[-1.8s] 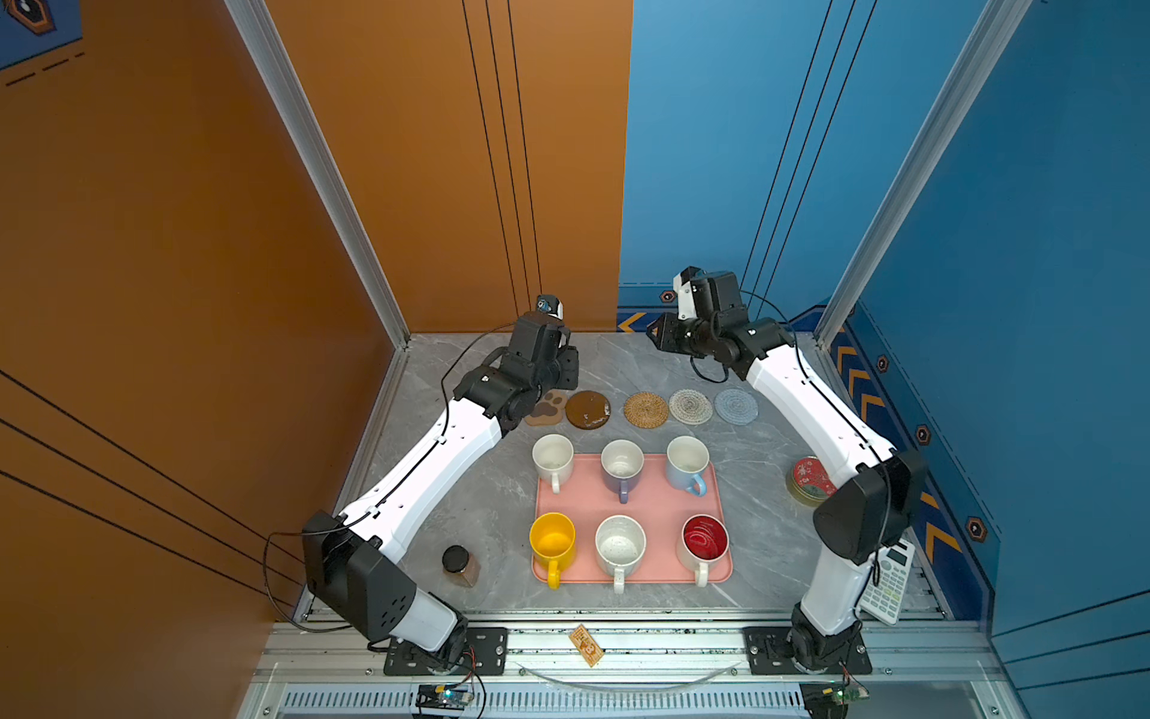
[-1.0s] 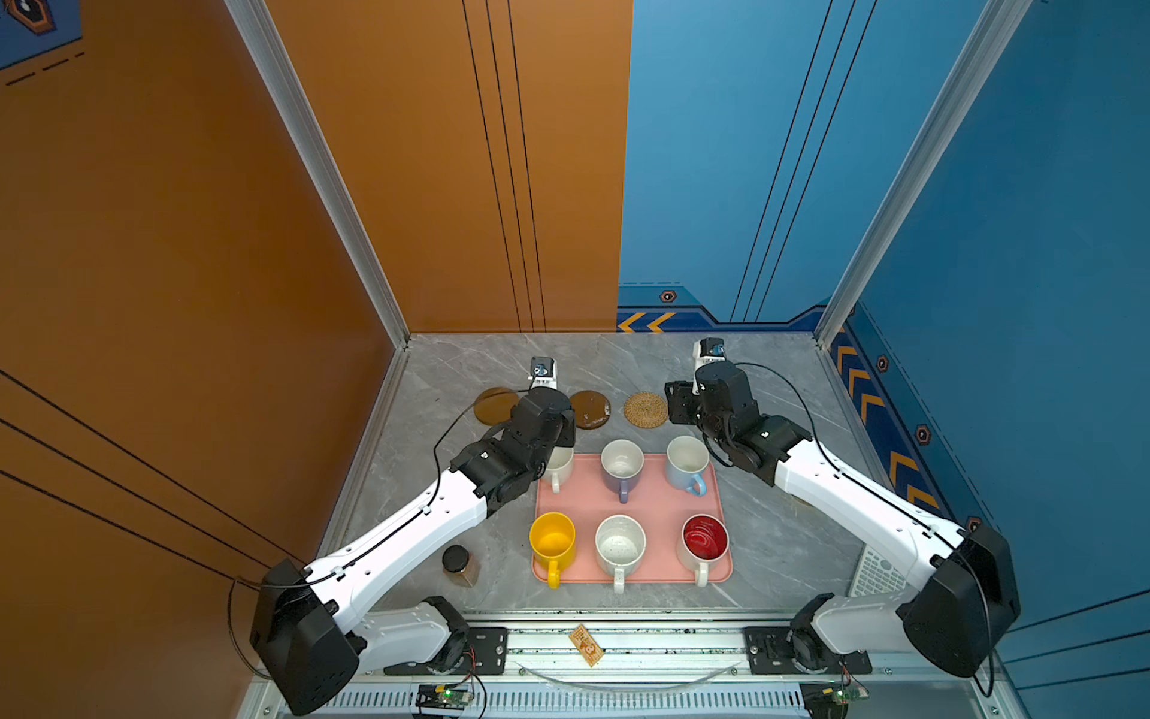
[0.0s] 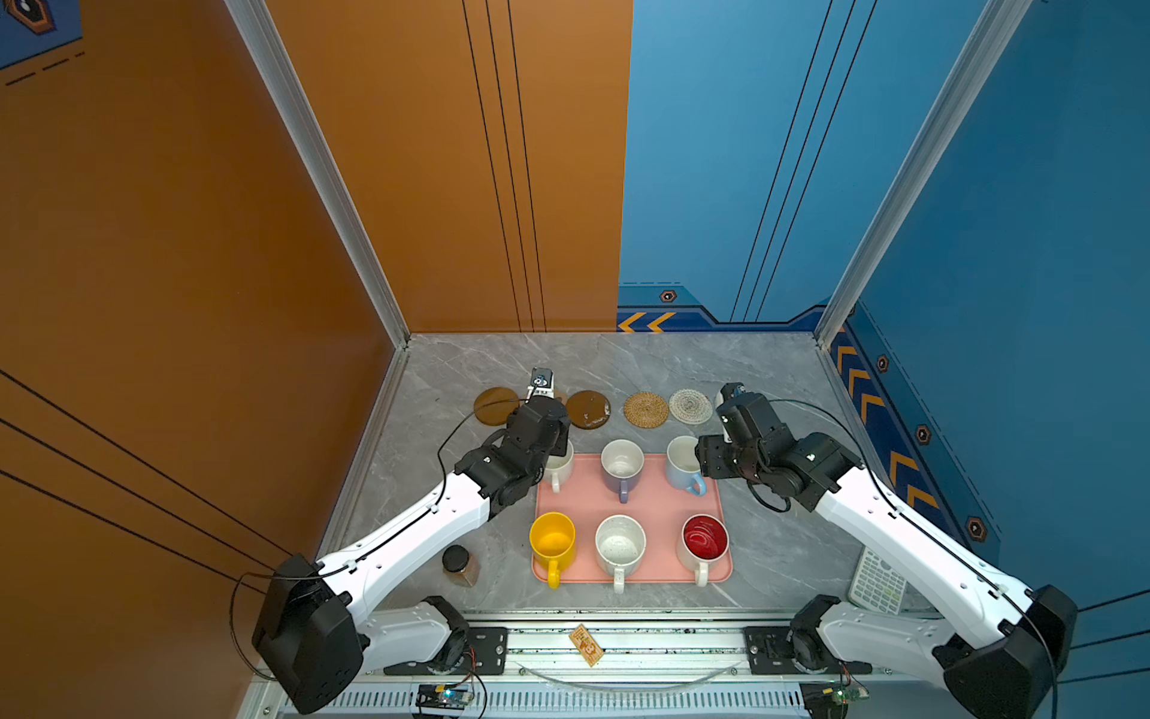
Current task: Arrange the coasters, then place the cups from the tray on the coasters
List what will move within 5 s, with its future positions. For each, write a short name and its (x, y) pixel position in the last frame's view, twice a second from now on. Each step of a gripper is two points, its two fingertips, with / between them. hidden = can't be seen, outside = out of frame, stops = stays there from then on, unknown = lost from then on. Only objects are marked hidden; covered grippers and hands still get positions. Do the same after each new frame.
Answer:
light blue mug: (686, 464) (686, 464) (686, 464) (686, 463) (686, 462) (685, 460) (690, 458) (703, 443) (715, 428) (728, 413) (746, 399)
robot's right gripper: (698, 452)/(732, 449) (696, 485)/(723, 481) (693, 489)/(713, 486) (691, 482)/(705, 480) (691, 486)/(701, 484) (690, 487)/(698, 486) (693, 485)/(697, 484) (698, 484)/(702, 483) (702, 477)/(706, 476) (725, 444)/(730, 444) (751, 425)/(755, 426)

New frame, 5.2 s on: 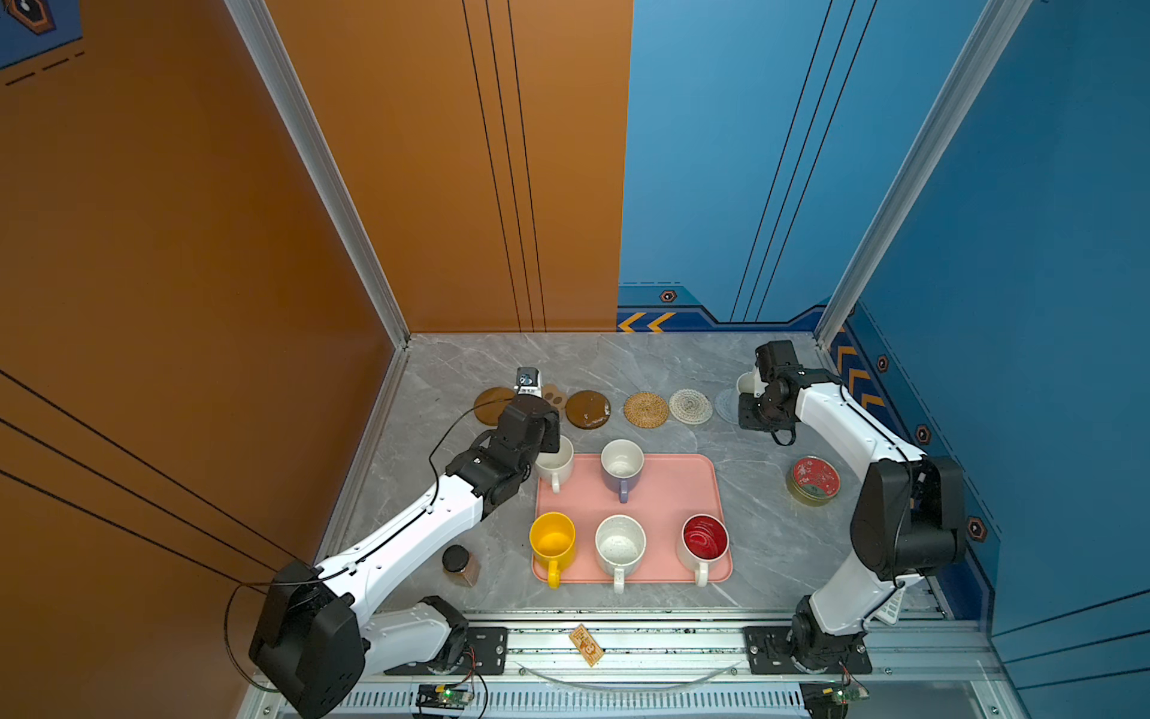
robot's left gripper: (529, 410)/(553, 412) (528, 410)/(552, 411) (528, 411)/(552, 411) (527, 411)/(551, 412) (527, 411)/(551, 411) (526, 410)/(550, 411) (526, 410)/(550, 411) (524, 409)/(549, 410) (523, 412)/(547, 412) (520, 422)/(546, 425) (525, 449)/(553, 453)
robot's right gripper: (749, 422)/(754, 422) (747, 408)/(752, 408) (745, 410)/(750, 410) (743, 409)/(747, 409) (744, 409)/(748, 409) (743, 411)/(747, 411) (742, 410)/(748, 411) (734, 409)/(754, 410) (739, 380)/(773, 382) (687, 385)/(727, 388) (687, 393)/(721, 398)

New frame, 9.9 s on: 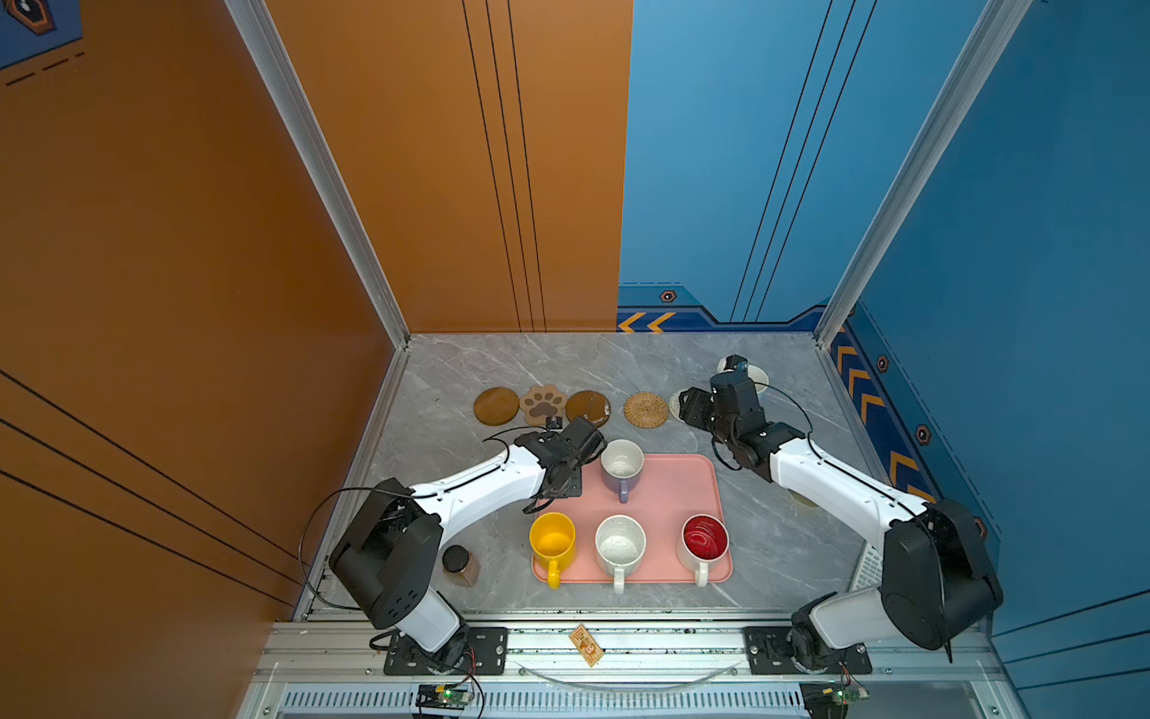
robot's left gripper: (551, 483)/(557, 483) (553, 481)/(558, 481) (541, 460)/(547, 460) (513, 426)/(519, 425) (499, 413)/(504, 412) (497, 409)/(502, 408) (496, 409)/(501, 408) (496, 409)/(501, 407) (493, 406)/(503, 403) (490, 406)/(508, 402) (503, 402)/(522, 399)

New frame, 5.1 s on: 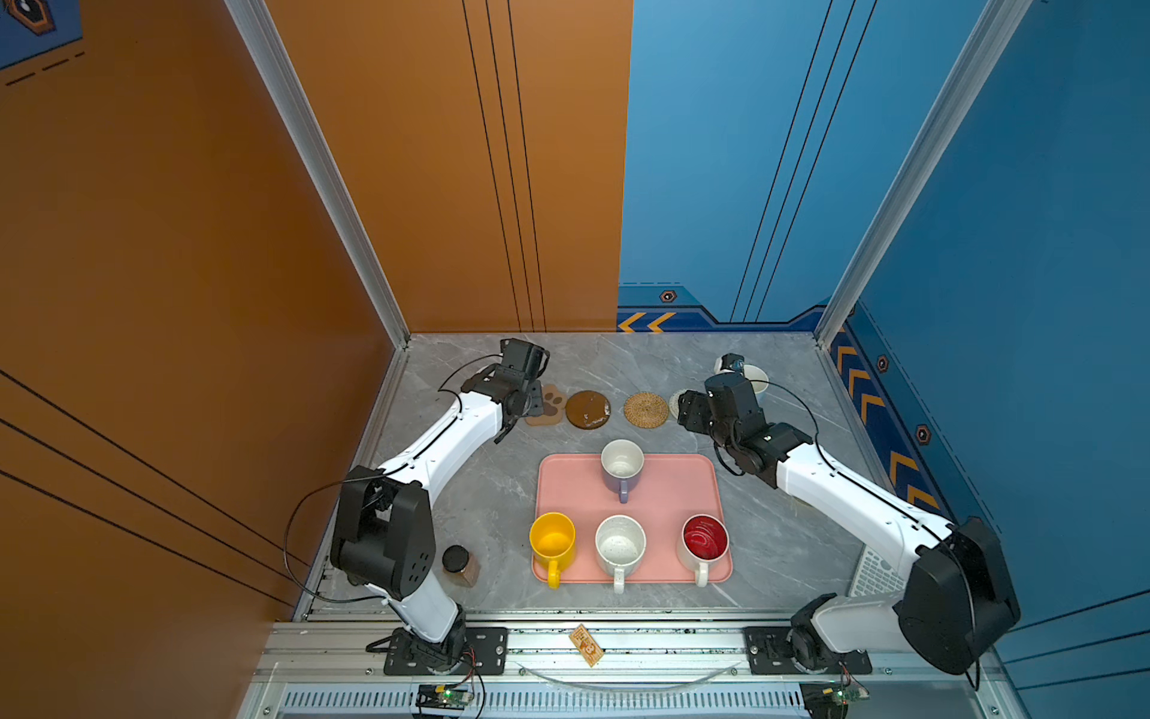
robot's left gripper: (510, 401)/(529, 399) (541, 410)/(561, 410) (550, 404)/(570, 405) (546, 410)/(569, 411) stops
robot's right gripper: (682, 399)/(713, 406) (649, 440)/(681, 437) (631, 476)/(663, 472) (620, 494)/(650, 493) (615, 500)/(642, 499) (617, 491)/(642, 491) (614, 489)/(637, 488) (618, 491)/(635, 489) (626, 489)/(630, 488) (628, 489)/(633, 489) (638, 478)/(643, 477)

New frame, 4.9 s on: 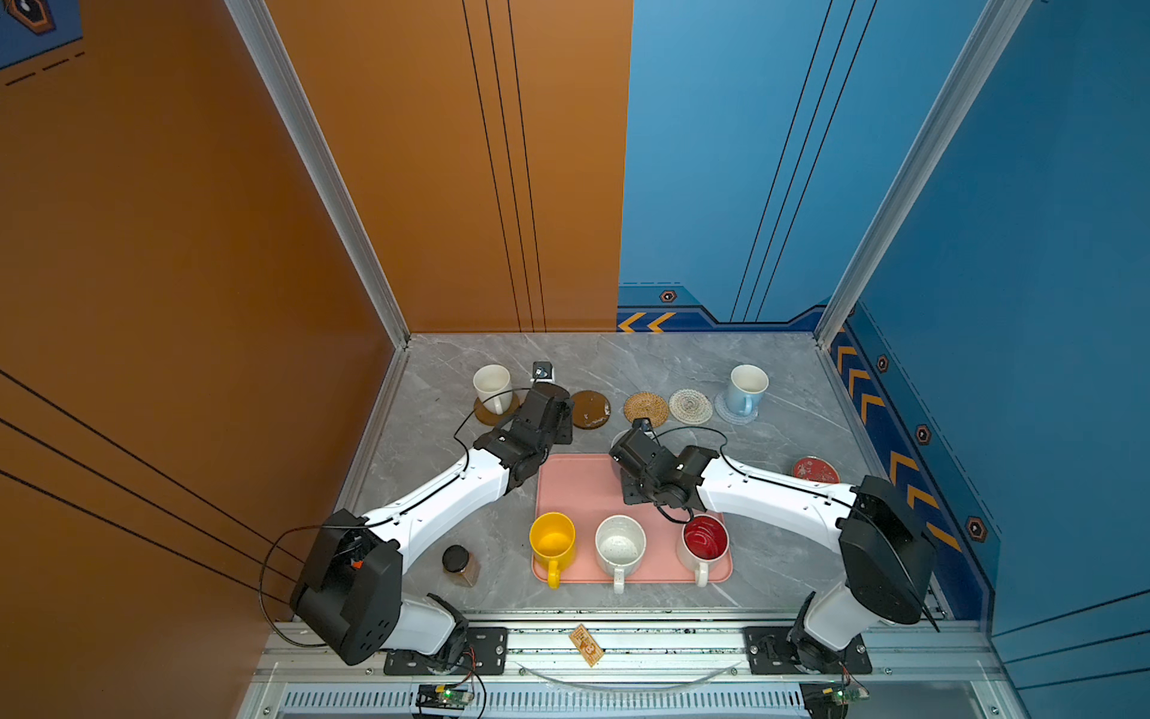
lavender mug: (631, 458) (661, 430) (692, 399) stops
robot's right gripper: (635, 482)/(640, 481) (662, 455)/(666, 455) (689, 422)/(693, 422) (693, 411)/(697, 411) (694, 412)/(698, 412) (694, 411)/(698, 412) (693, 413)/(697, 413) (693, 413)/(697, 413) (692, 413)/(698, 413) (683, 405)/(706, 407) (682, 381)/(711, 384)

